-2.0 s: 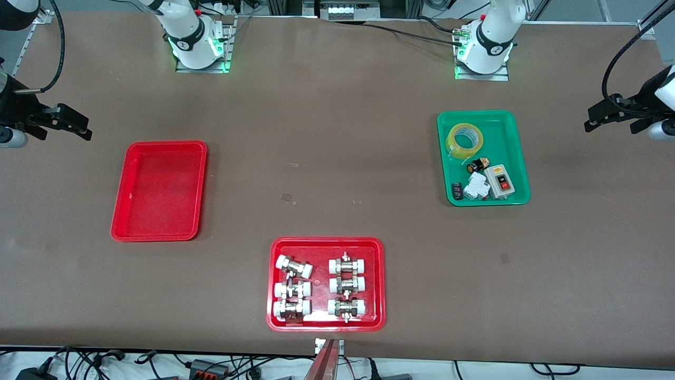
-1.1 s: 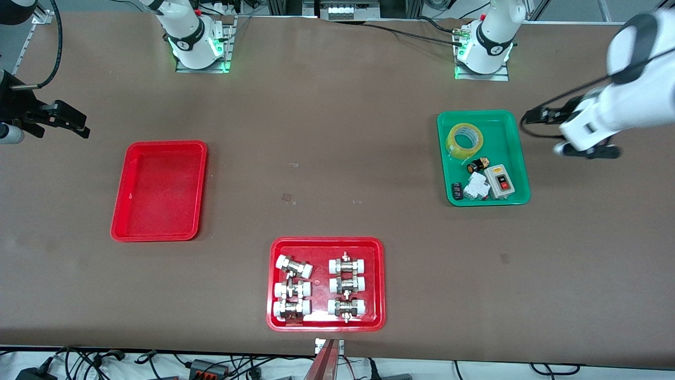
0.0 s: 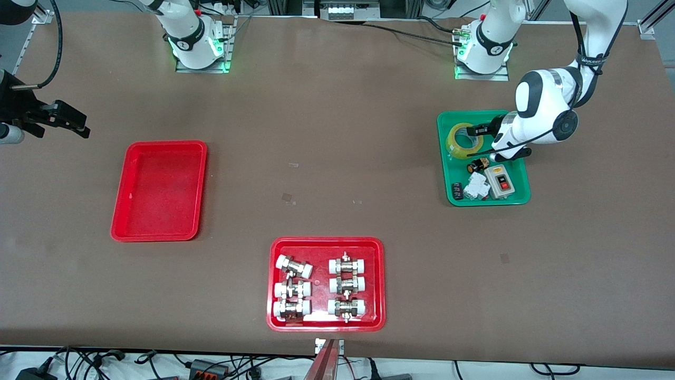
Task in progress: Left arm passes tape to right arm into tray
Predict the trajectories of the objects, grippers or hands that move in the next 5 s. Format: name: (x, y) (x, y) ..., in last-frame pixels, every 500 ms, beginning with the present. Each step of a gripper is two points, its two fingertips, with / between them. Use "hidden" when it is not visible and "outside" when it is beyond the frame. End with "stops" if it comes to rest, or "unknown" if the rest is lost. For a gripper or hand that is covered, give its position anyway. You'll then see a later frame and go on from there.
yellow tape roll: (464, 140) (464, 140) (465, 145) (447, 141) (361, 118) (294, 123) (294, 127) stops
robot's left gripper: (467, 131)/(483, 128) (471, 132)/(477, 130) (475, 138)/(480, 137) (467, 133)/(473, 133) (379, 111)/(385, 112) (310, 114)/(317, 115) stops
robot's right gripper: (43, 134)/(85, 135) (43, 134)/(85, 135) (43, 134)/(85, 135) (43, 134)/(85, 135) (85, 134)/(125, 131) (161, 131)/(193, 118) (215, 132)/(236, 112) (251, 138)/(272, 118) (262, 144)/(285, 125) (267, 145)/(290, 126) (275, 143)/(295, 125)

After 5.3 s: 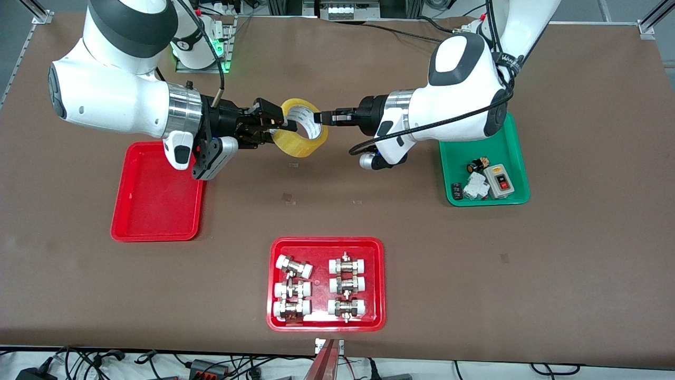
yellow tape roll: (299, 128) (292, 135) (283, 144) (184, 183) (163, 184) (159, 184) stops
robot's left gripper: (314, 118)/(320, 118) (314, 118)/(323, 117) (373, 125)/(401, 124) (463, 151)/(496, 155) (522, 139)/(563, 149) (523, 93)/(567, 101) (539, 118)/(585, 124) (562, 125)/(609, 127) (567, 128)/(613, 128) (577, 124)/(622, 124) (577, 124)/(622, 123)
robot's right gripper: (282, 139)/(295, 128) (282, 140)/(295, 128) (264, 156)/(275, 145) (163, 195)/(171, 192) (148, 190)/(152, 190) (149, 190)/(152, 189) (143, 191)/(153, 189) (120, 198)/(143, 196) (73, 189)/(107, 186) (35, 165)/(75, 167) (17, 177)/(61, 181)

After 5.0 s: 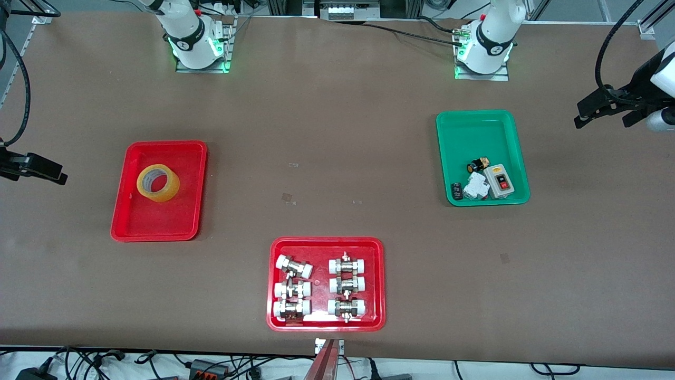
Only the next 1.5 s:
robot's left gripper: (577, 124)/(622, 123) (576, 123)/(621, 122) (579, 124)/(624, 122) (592, 127)/(636, 126)
robot's right gripper: (18, 176)/(62, 181) (16, 172)/(60, 174) (32, 146)/(74, 148) (36, 143)/(77, 145)

